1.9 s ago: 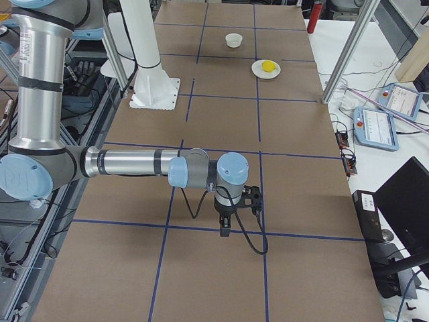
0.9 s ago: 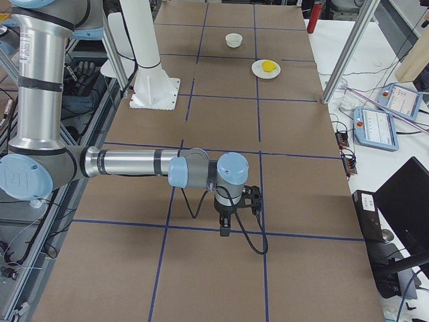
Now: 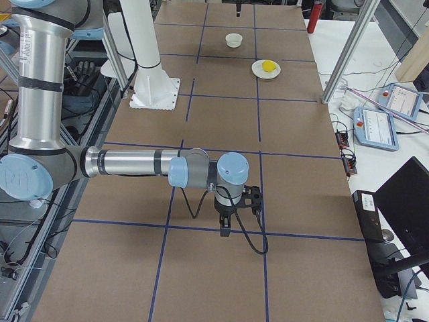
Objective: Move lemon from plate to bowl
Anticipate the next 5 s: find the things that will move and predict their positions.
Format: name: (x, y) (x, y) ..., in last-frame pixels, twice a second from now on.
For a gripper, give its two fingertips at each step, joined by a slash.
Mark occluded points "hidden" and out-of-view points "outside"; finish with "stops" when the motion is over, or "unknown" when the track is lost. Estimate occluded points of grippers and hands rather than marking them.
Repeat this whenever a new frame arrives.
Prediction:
yellow lemon: (269, 66) (269, 66) (269, 66) (269, 66) (269, 66) (269, 66) (269, 66) (262, 60) (249, 48) (237, 35) (234, 33)
right gripper: (238, 16)/(238, 13) (247, 32)/(247, 28) (256, 49)/(256, 44) (264, 61)/(264, 56) (267, 66)/(267, 61) (267, 69)/(267, 63) (267, 71)/(267, 65) (261, 66)/(261, 60) (248, 53)/(248, 48) (236, 40)/(236, 35) (233, 38)/(233, 33)

